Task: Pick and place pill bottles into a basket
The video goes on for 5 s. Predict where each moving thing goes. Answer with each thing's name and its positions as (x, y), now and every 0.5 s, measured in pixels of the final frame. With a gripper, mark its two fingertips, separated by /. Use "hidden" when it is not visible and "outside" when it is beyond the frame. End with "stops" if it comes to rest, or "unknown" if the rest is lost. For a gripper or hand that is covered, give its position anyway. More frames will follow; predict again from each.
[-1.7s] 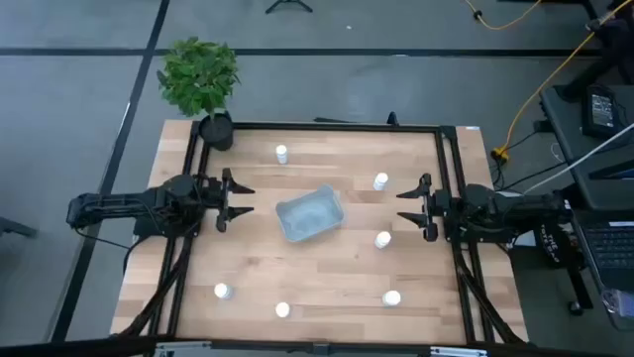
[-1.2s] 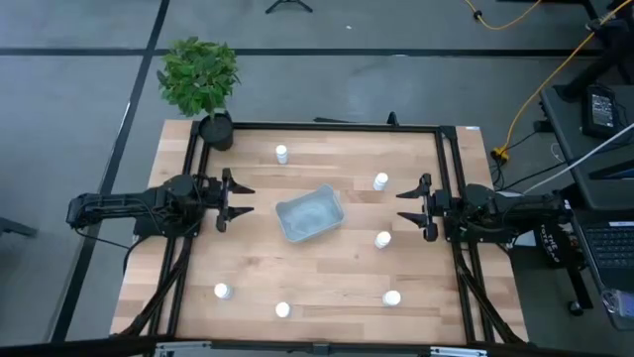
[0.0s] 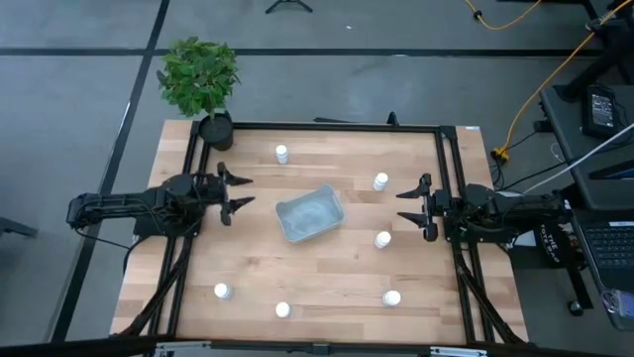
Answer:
robot's left gripper: (254, 182)/(256, 197) (242, 158)/(249, 170) (235, 149)/(239, 156) (219, 139)/(219, 149) (261, 131)/(265, 147) (291, 125)/(296, 142) (293, 131)/(299, 146) (292, 129)/(298, 143) stops
robot's right gripper: (397, 213)/(396, 197) (397, 213)/(397, 195) (408, 186)/(407, 174) (412, 165)/(416, 150) (419, 124)/(426, 108) (400, 127)/(406, 115) (388, 162)/(398, 149) (380, 184)/(395, 169) (375, 185)/(389, 171) (376, 186)/(387, 174) (374, 180)/(380, 175)

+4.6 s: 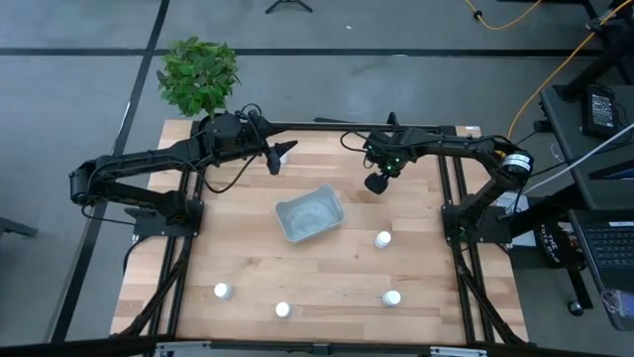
robot's left gripper: (290, 127)/(297, 141) (290, 128)/(297, 141) (281, 123)/(290, 136) (282, 124)/(290, 138) (285, 130)/(292, 144) (285, 130)/(292, 144) (285, 130)/(292, 144) (285, 130)/(292, 144) (287, 138)/(293, 153) (270, 139)/(277, 151) (275, 142)/(286, 158)
robot's right gripper: (377, 185)/(386, 175) (371, 176)/(376, 170) (340, 173)/(343, 164) (327, 204)/(329, 195) (320, 202)/(323, 194) (324, 198)/(327, 191) (321, 204)/(327, 192) (318, 203)/(325, 189) (315, 156)/(323, 137) (377, 113)/(391, 93) (401, 122)/(415, 105)

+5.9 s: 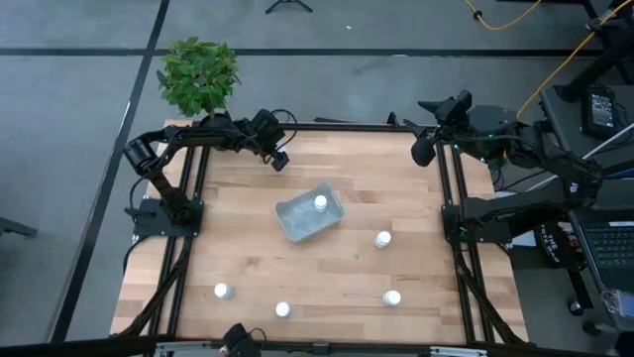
white pill bottle: (281, 154) (288, 153) (295, 152) (309, 162) (311, 183) hidden hidden (306, 206) stops
robot's left gripper: (278, 147)/(289, 160) (281, 150)/(286, 156) (294, 147)/(297, 154) (315, 154)/(316, 162) (306, 181)/(309, 190) (305, 197)/(308, 206) (309, 198)/(311, 206) (307, 200)/(311, 210) (303, 197)/(309, 209) (293, 181)/(301, 194) (275, 145)/(285, 159)
robot's right gripper: (403, 121)/(417, 104) (403, 121)/(417, 104) (403, 120)/(417, 105) (399, 126)/(413, 109) (398, 126)/(411, 107) (400, 126)/(413, 106) (412, 127)/(425, 106) (413, 127)/(426, 107) (413, 127)/(426, 107) (416, 142)/(426, 122) (409, 186)/(411, 167)

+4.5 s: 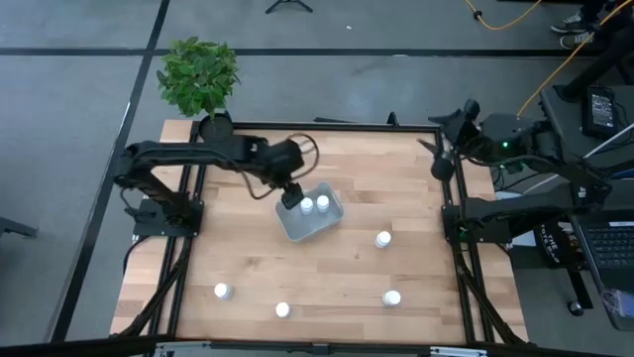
robot's left gripper: (293, 181)/(301, 194) (275, 145)/(285, 159) (244, 128)/(257, 143) (237, 129)/(248, 145) (236, 129)/(248, 145) (236, 129)/(248, 146) stops
robot's right gripper: (416, 142)/(426, 122) (409, 186)/(411, 167) (380, 205)/(391, 193) (376, 225)/(391, 219) (376, 241)/(391, 235) (375, 244)/(388, 238) (366, 246)/(374, 241) (339, 221)/(344, 213) (326, 218)/(330, 209) stops

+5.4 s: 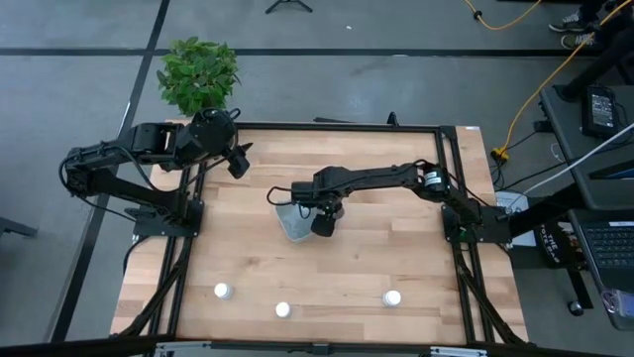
white pill bottle: (224, 292) (224, 292) (224, 292) hidden hidden hidden hidden hidden (225, 291) (231, 291) (244, 291)
robot's left gripper: (240, 128)/(253, 143) (240, 128)/(252, 144) (248, 178)/(252, 195) (232, 260)/(227, 278) (231, 277)/(238, 293) (220, 277)/(234, 297) (215, 276)/(231, 297) (217, 277)/(233, 296) (215, 285)/(228, 301) (225, 290)/(231, 298) (246, 287)/(251, 296)
robot's right gripper: (327, 221)/(333, 205) (325, 214)/(333, 194) (335, 185)/(347, 163) (361, 156)/(376, 132) (379, 146)/(394, 120) stops

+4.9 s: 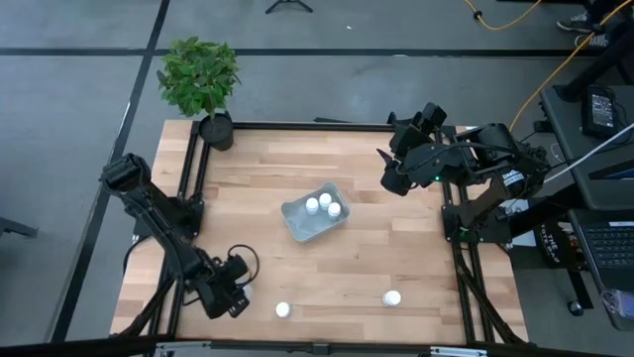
white pill bottle: (325, 201) (325, 201) (322, 201) (319, 201) (315, 205) stops
white pill bottle: (244, 291) hidden hidden hidden hidden hidden (287, 216) (287, 216) (287, 216) hidden hidden
grey plastic basket: (315, 212) (315, 212) (312, 213) (310, 214) (306, 215) stops
robot's left gripper: (240, 288)/(245, 296) (267, 258)/(270, 269) (286, 215)/(288, 225) (289, 215)/(289, 225) (290, 218)/(290, 229) (288, 208)/(290, 225) (289, 202)/(291, 223) (284, 171)/(295, 193) (283, 182)/(297, 201) (286, 188)/(300, 206) (285, 200)/(296, 221)
robot's right gripper: (378, 150)/(393, 124) (378, 150)/(393, 124) (378, 153)/(392, 126) (377, 153)/(392, 127) (377, 153)/(392, 127) (377, 153)/(392, 127) (383, 189)/(390, 162) (397, 273)/(389, 248) (402, 275)/(398, 252) (405, 289)/(405, 266) (389, 310)/(391, 286)

